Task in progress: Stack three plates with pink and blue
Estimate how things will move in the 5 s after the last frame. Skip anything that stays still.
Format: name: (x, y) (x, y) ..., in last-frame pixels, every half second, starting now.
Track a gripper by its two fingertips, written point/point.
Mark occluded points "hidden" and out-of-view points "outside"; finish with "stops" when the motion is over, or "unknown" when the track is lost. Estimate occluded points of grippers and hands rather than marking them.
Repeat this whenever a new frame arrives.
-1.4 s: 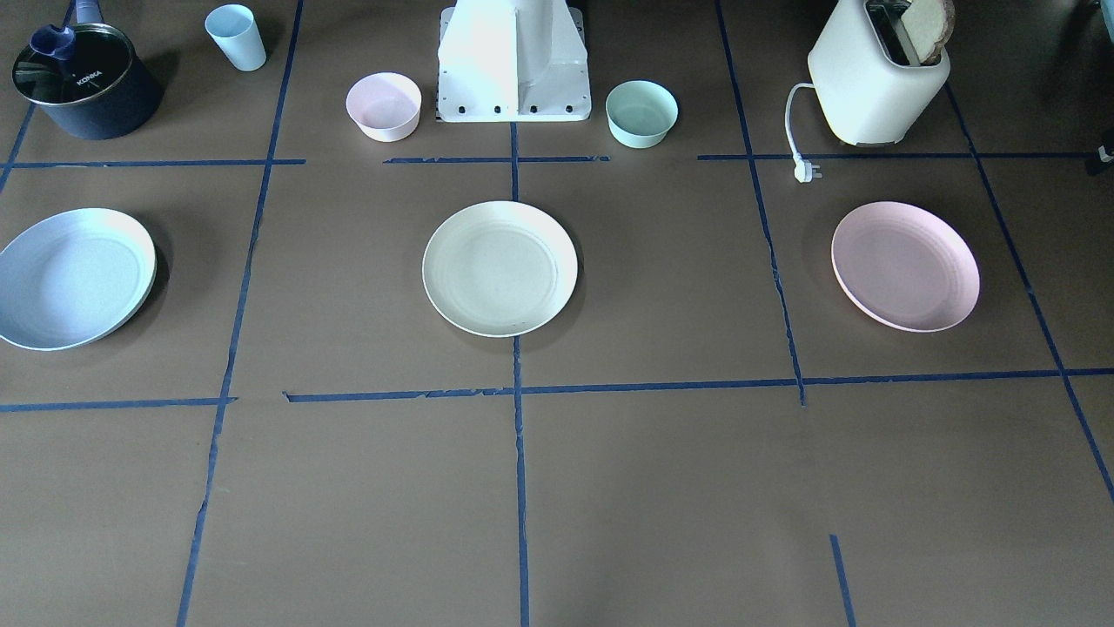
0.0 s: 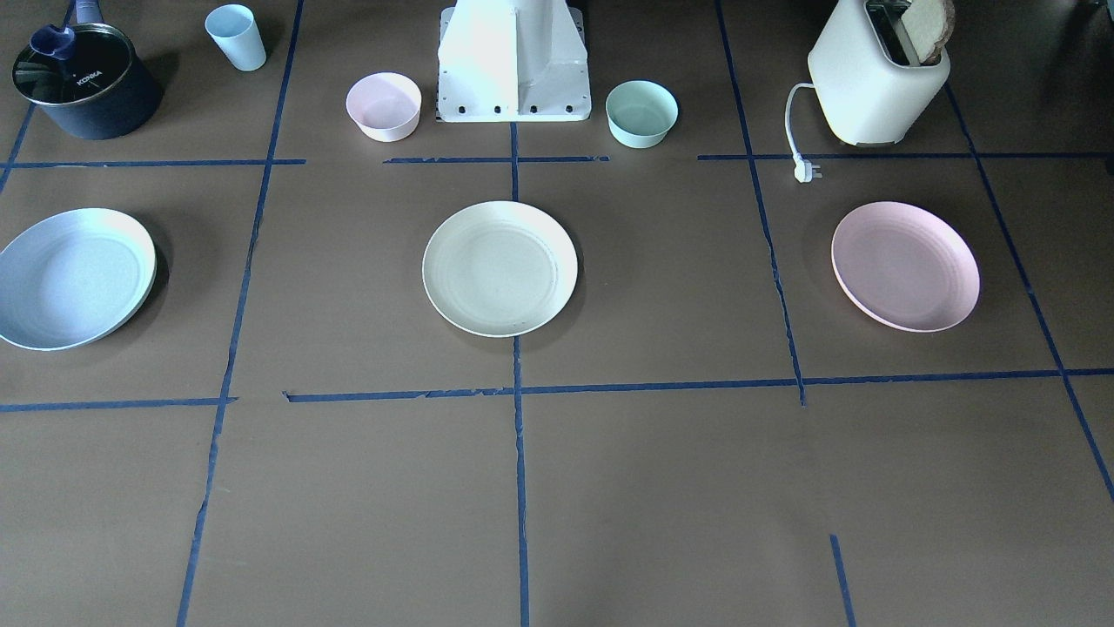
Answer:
pink plate: (905, 266) (905, 266) (905, 267) (897, 269) (889, 271) (881, 273) (735, 256) (602, 244) (563, 253) (523, 263) (500, 268)
robot's left gripper: outside/(1109, 171) outside/(1097, 168) (1100, 224)/(1044, 220) (1018, 259)/(971, 258) (983, 260)/(945, 259) (946, 271)/(944, 271) (813, 269)/(811, 269) (622, 241)/(620, 241) (582, 250)/(570, 247) (609, 254)/(554, 236) (615, 249)/(558, 230)

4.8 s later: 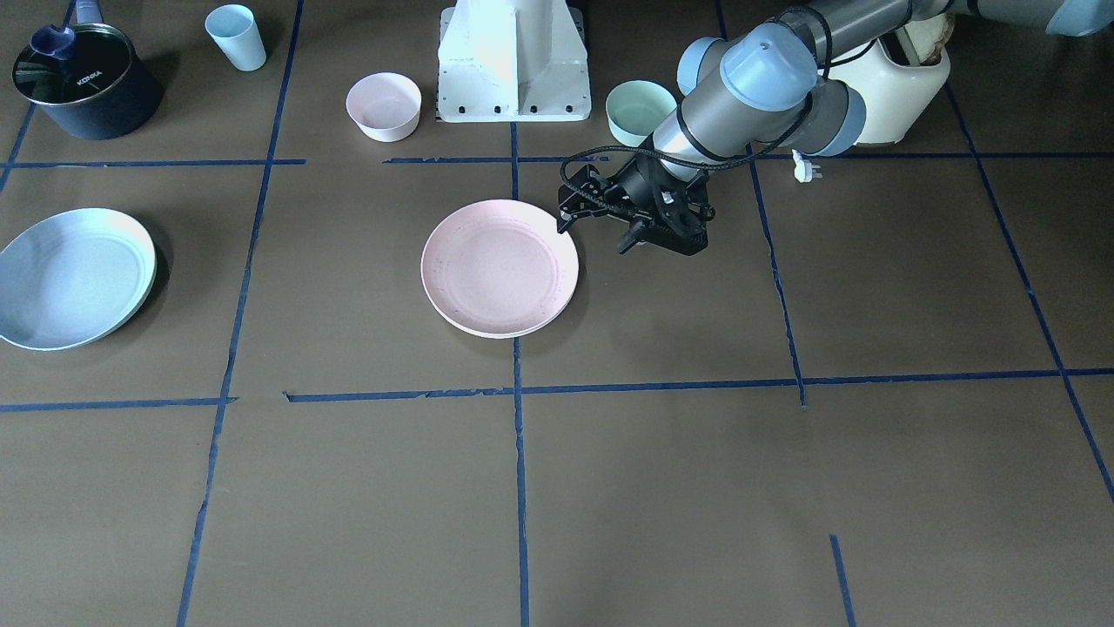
blue plate: (71, 279) (71, 279) (149, 278) (237, 277) (326, 275) (407, 270) (486, 264) (503, 263) stops
robot's left gripper: (614, 250)/(558, 230) (617, 249)/(561, 230) (620, 247)/(565, 227) (632, 235)/(576, 213) (660, 227)/(605, 204) (672, 228)/(617, 206) (694, 237)/(639, 216) (843, 258)/(790, 236) (1026, 266)/(964, 244) outside outside
robot's right gripper: outside outside outside (26, 299)/(22, 299) (210, 284)/(207, 284) (375, 256)/(372, 257) (435, 252)/(422, 254) (367, 269)/(322, 271) (153, 295)/(97, 299) outside outside

